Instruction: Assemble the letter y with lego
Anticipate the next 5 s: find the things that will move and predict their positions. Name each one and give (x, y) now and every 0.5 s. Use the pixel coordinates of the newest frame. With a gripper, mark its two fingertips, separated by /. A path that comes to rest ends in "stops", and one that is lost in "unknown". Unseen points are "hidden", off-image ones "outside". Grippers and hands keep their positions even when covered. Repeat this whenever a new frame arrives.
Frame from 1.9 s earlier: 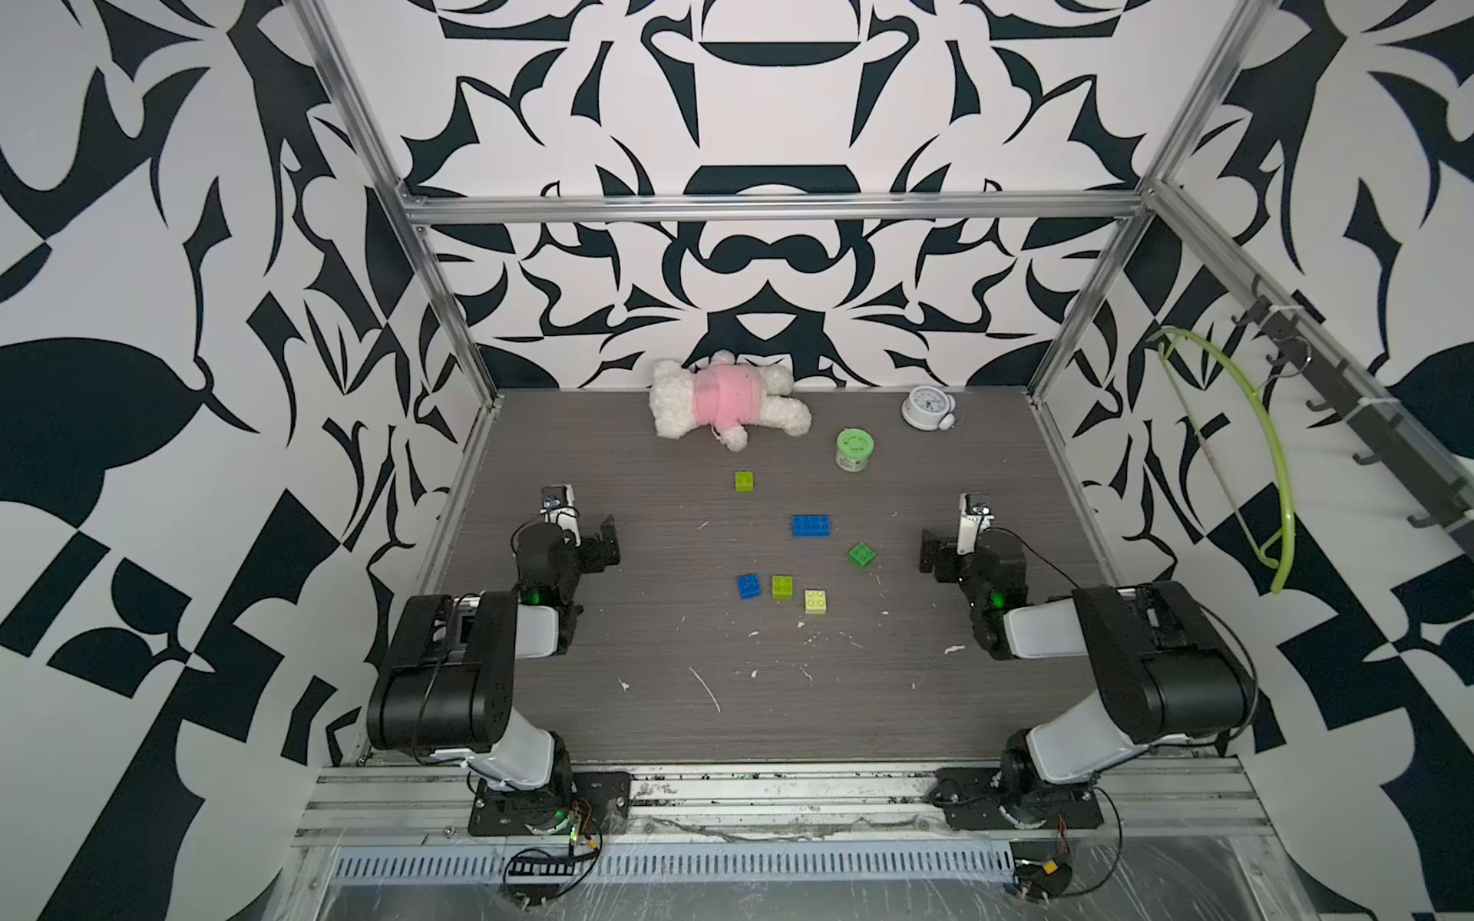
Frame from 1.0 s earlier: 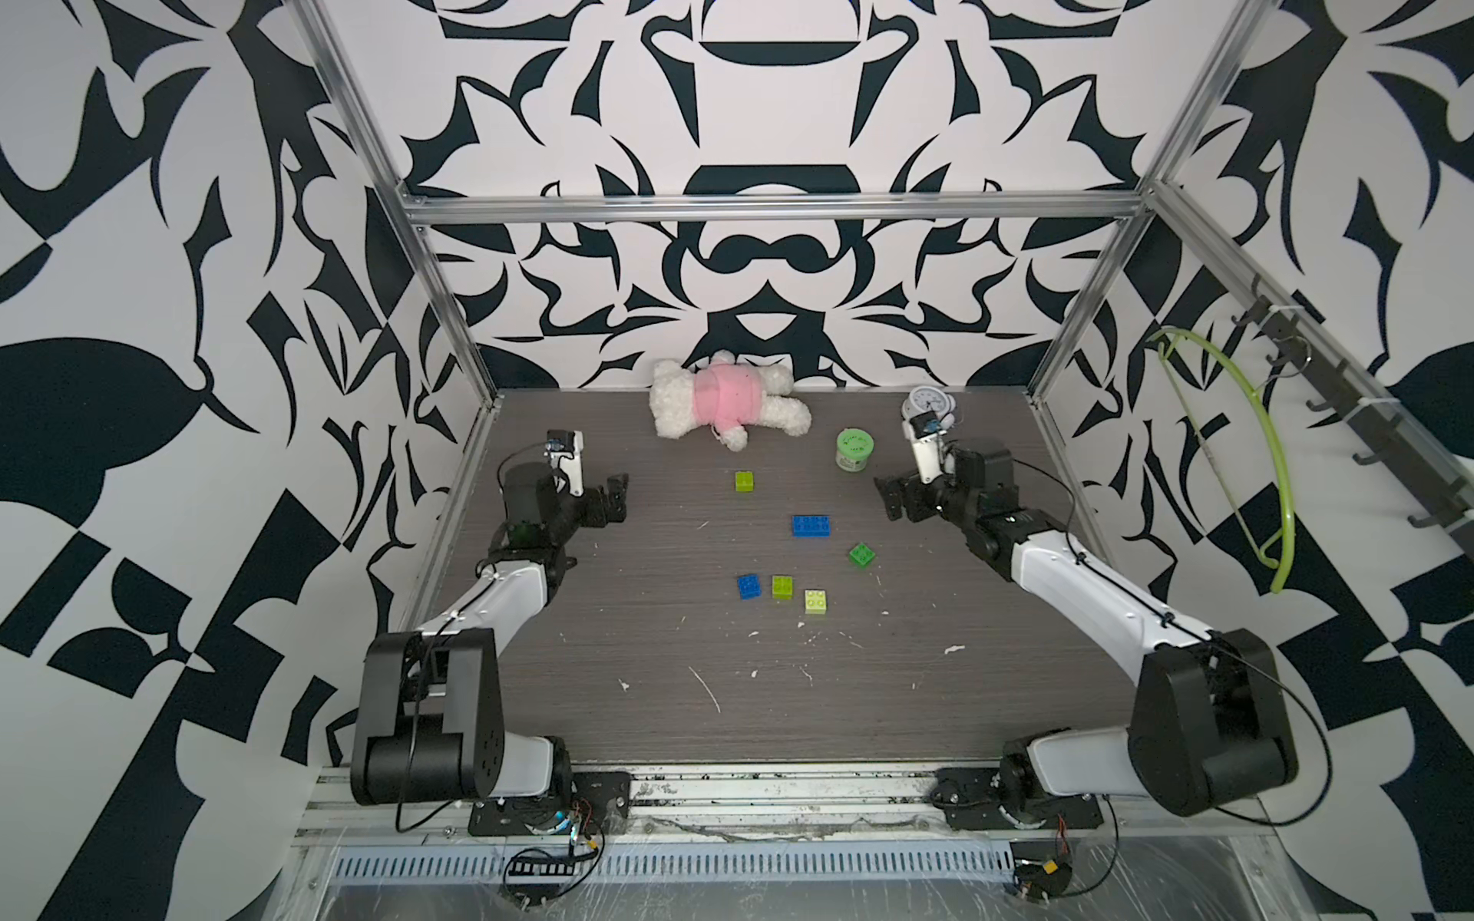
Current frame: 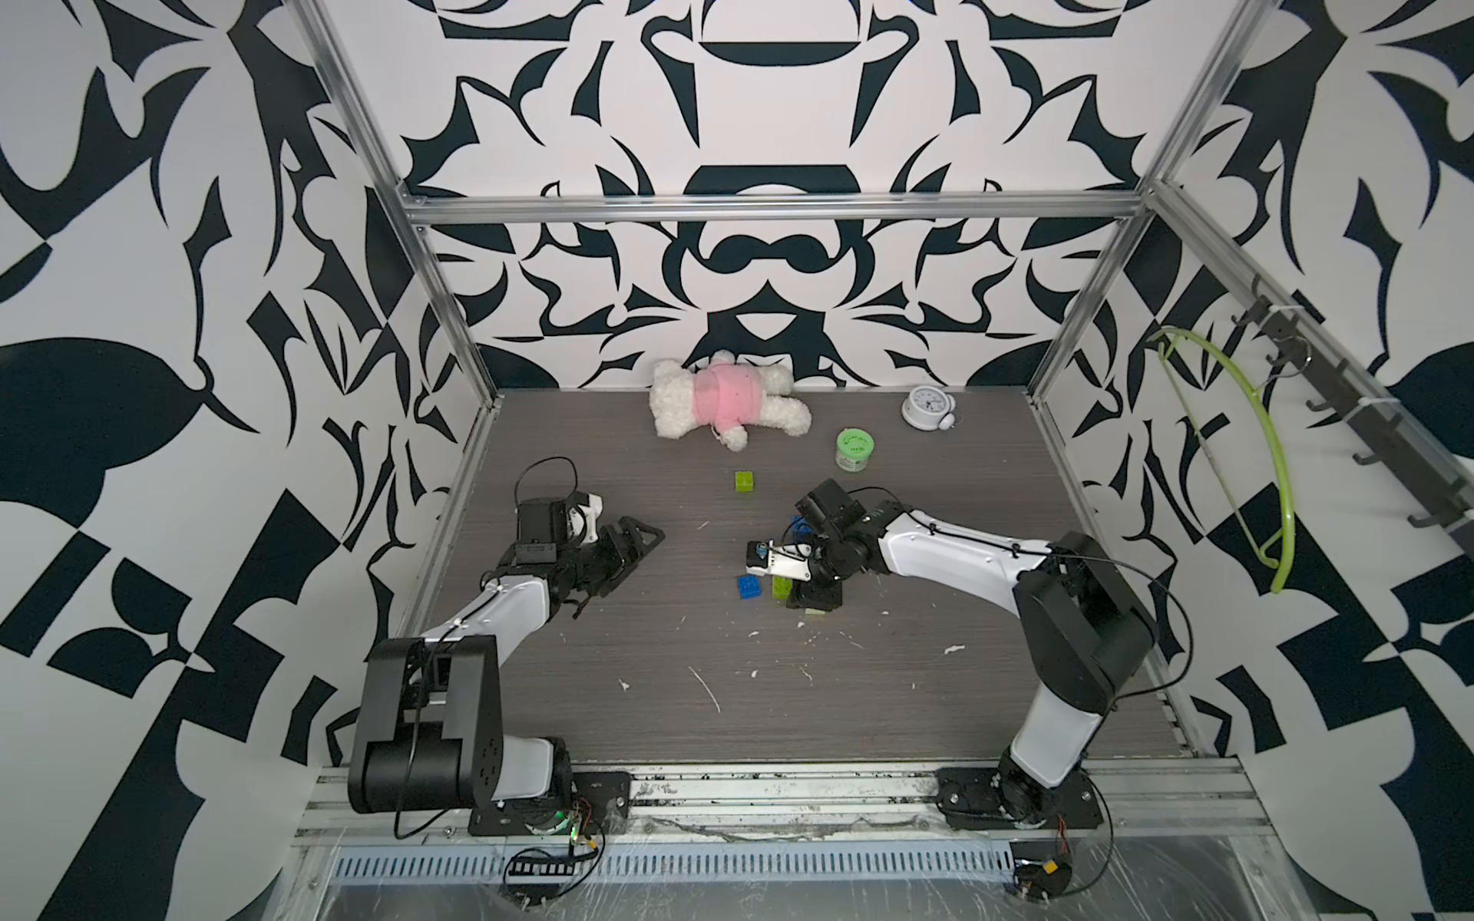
robot's left gripper: (638, 559)/(663, 533) (649, 562)/(672, 538) (682, 574)/(703, 555) (661, 572)/(684, 552) (655, 569)/(678, 549) stops
robot's right gripper: (791, 603)/(792, 572) (810, 594)/(811, 562) (807, 593)/(808, 562) (767, 587)/(764, 555) (752, 596)/(745, 563) (750, 596)/(746, 575) (732, 595)/(732, 578) (739, 595)/(739, 566) (832, 607)/(833, 577) (829, 619)/(829, 590) (817, 611)/(817, 587)

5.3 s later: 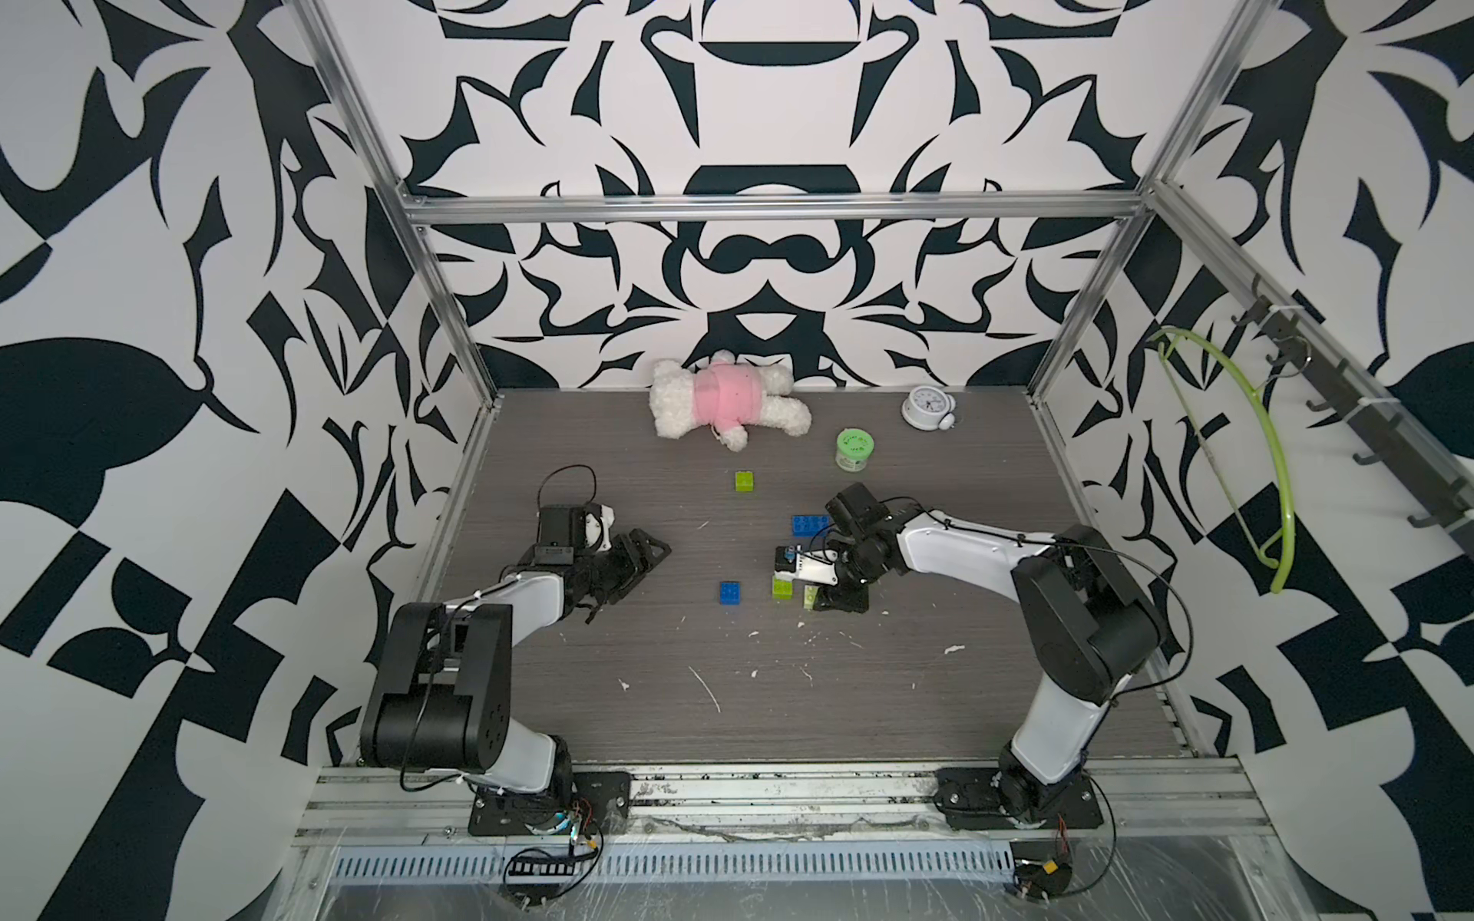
pale yellow-green square lego brick: (813, 596) (788, 562) (791, 567) stops
robot's right gripper: (816, 607)/(816, 589) (791, 572)/(791, 554) (798, 590)/(798, 573) (796, 589)/(796, 573) (796, 590)/(795, 573) (798, 591)/(798, 574) (808, 589)/(808, 572) (809, 587)/(809, 570) (801, 577)/(803, 544) (811, 583)/(814, 552) (802, 587)/(804, 560)

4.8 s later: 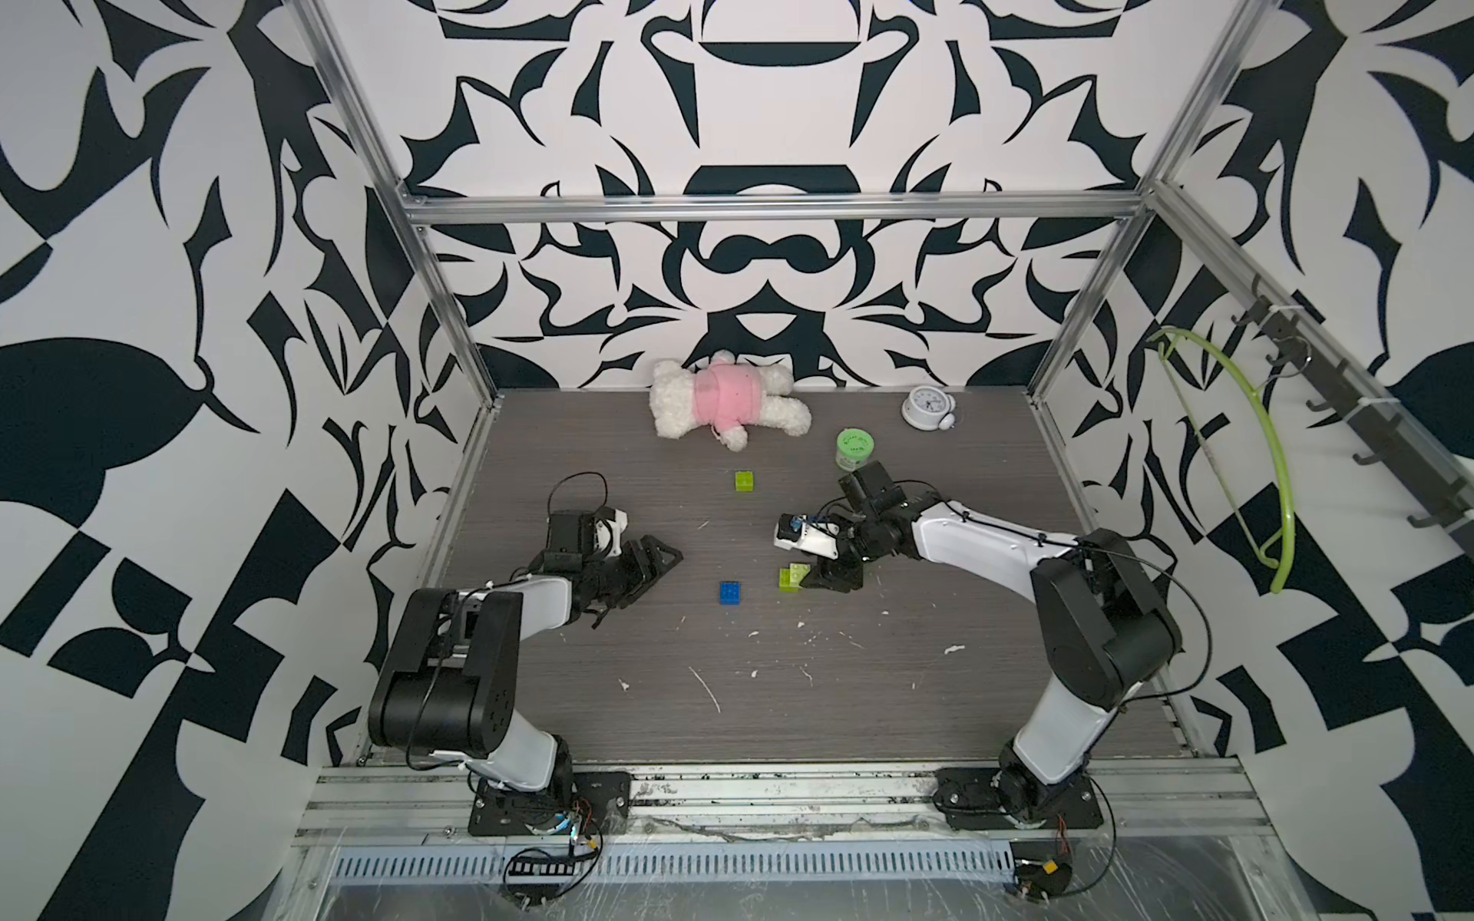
lime green square lego brick: (788, 580) (788, 580) (787, 578) (781, 576) (790, 583) (804, 589) (804, 589) (798, 587) (793, 585) (772, 586) (749, 587)
pale yellow-green square lego brick: (799, 573) (799, 573) (799, 571) (793, 569) (801, 576) (815, 583) (813, 583) (808, 580) (802, 578) (781, 579) (758, 580)
robot's left gripper: (658, 575)/(682, 554) (658, 575)/(682, 555) (658, 576)/(682, 555) (658, 576)/(682, 555) (659, 576)/(683, 556) (669, 579)/(691, 562) (669, 579)/(691, 562) (678, 580)/(697, 565) (694, 584)/(709, 575) (709, 588)/(720, 581) (713, 590)/(725, 583)
robot's right gripper: (803, 583)/(805, 554) (798, 587)/(799, 562) (793, 580)/(794, 565) (789, 578)/(789, 562) (800, 586)/(799, 570) (814, 597)/(814, 576) (808, 597)/(808, 571) (804, 599)/(804, 577) (799, 594)/(799, 577) (753, 586)/(752, 568) (748, 594)/(747, 576)

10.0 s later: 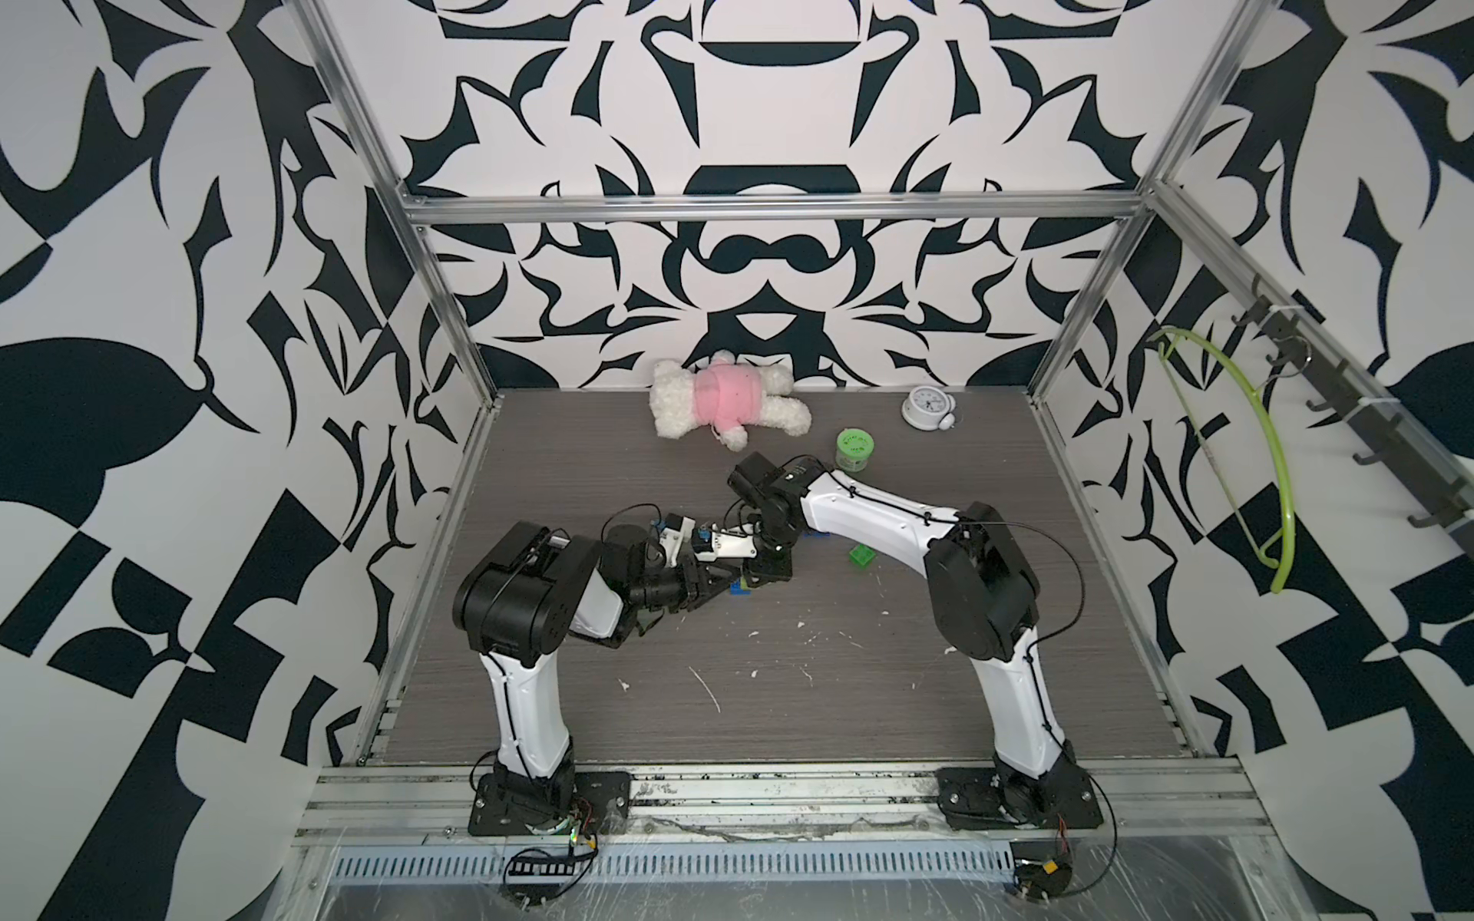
robot's right gripper: (750, 585)/(750, 569) (758, 583)/(757, 567) (758, 584)/(757, 567) (758, 585)/(758, 566) (759, 585)/(759, 567) (758, 589)/(758, 566) (753, 578)/(756, 549) (804, 521)/(826, 519) (785, 548)/(808, 559) (767, 559)/(788, 570) (765, 557)/(785, 568)

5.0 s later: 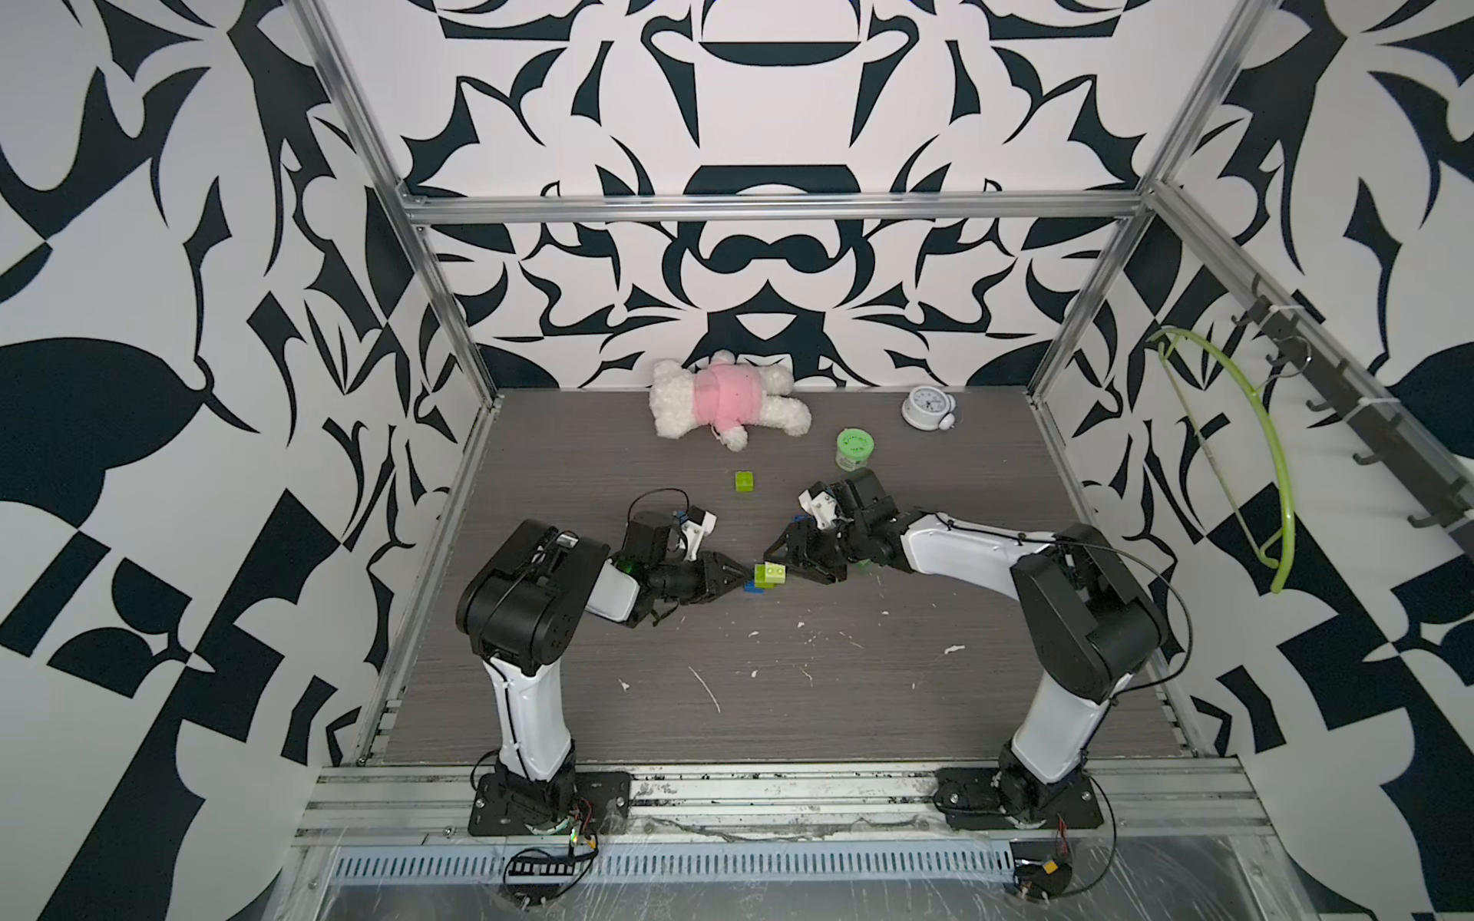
robot's right gripper: (765, 557)/(785, 568) (765, 558)/(785, 569) (766, 560)/(786, 571) (766, 560)/(786, 572) (766, 560)/(785, 573) (767, 564)/(787, 576) (781, 541)/(804, 548) (763, 458)/(789, 457) (738, 483)/(763, 480) stops

